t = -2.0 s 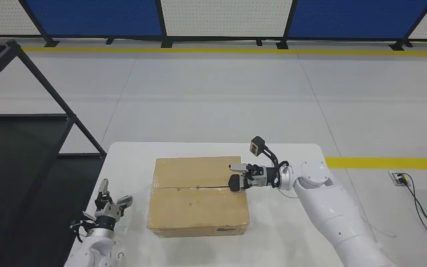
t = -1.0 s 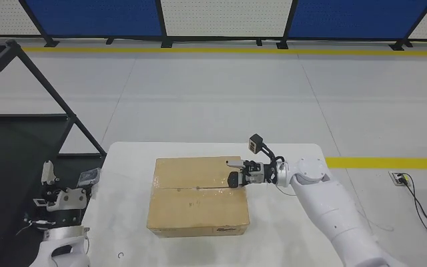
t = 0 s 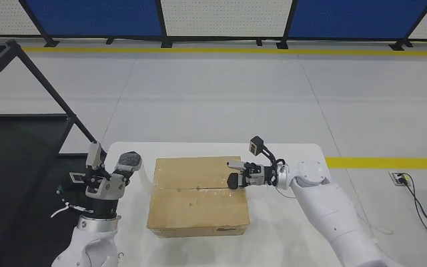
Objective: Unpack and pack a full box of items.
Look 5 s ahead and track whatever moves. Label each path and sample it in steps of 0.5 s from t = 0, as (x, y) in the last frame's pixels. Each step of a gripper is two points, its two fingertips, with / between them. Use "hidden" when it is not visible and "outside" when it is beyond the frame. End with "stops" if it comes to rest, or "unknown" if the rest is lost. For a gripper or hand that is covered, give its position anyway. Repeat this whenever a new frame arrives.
clear tape strip: (141, 173) (160, 173) (170, 176) (178, 179) (185, 182) (189, 186) (193, 187) (197, 189) stops
robot's left gripper: (135, 155)/(92, 143) (173, 157)/(147, 142) (189, 161)/(171, 143) (204, 166)/(194, 148) (213, 168)/(206, 149) (219, 172)/(216, 154) (224, 169)/(222, 150) (231, 168)/(231, 148) (222, 158)/(214, 139) (143, 177)/(109, 157) (142, 189)/(111, 167)
robot's right gripper: (229, 163)/(229, 183) (230, 164)/(230, 184) (235, 164)/(234, 183) (241, 163)/(238, 182) (251, 161)/(244, 178) (255, 162)/(246, 178) (257, 163)/(247, 179) (261, 163)/(251, 179) (268, 162)/(254, 175) (257, 161)/(245, 177) (243, 165)/(238, 180)

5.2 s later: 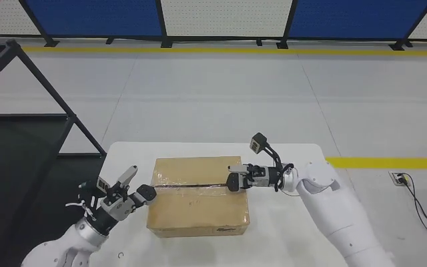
robot's left gripper: (153, 190)/(133, 166) (165, 188)/(153, 162) (163, 189)/(152, 162) (163, 188)/(150, 161) (165, 189)/(152, 163) (172, 188)/(160, 161) (178, 187)/(169, 159) (157, 184)/(141, 158) (158, 183)/(141, 157) (159, 183)/(143, 157) (137, 176)/(109, 152)
robot's right gripper: (230, 167)/(228, 183) (220, 169)/(224, 187) (216, 167)/(221, 185) (187, 173)/(198, 189) (181, 173)/(194, 191) (191, 169)/(202, 188) (204, 168)/(211, 187) (215, 166)/(221, 185) (229, 173)/(232, 191) (242, 177)/(245, 196) (230, 165)/(231, 183)

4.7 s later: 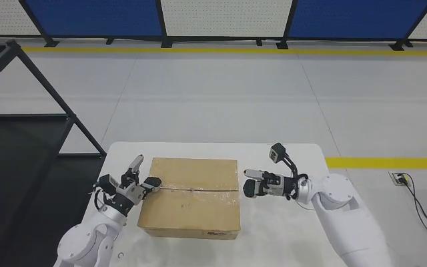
robot's left gripper: (157, 181)/(139, 155) (117, 182)/(83, 162) (133, 199)/(106, 176) (144, 200)/(121, 176) (139, 202)/(114, 180) stops
robot's right gripper: (245, 171)/(245, 189) (207, 167)/(214, 184) (192, 164)/(201, 184) (161, 178)/(178, 195) (152, 170)/(167, 189) (155, 176)/(171, 194) (173, 171)/(186, 189) (183, 170)/(193, 187) (192, 179)/(207, 196) (215, 177)/(230, 198) (243, 170)/(248, 193)

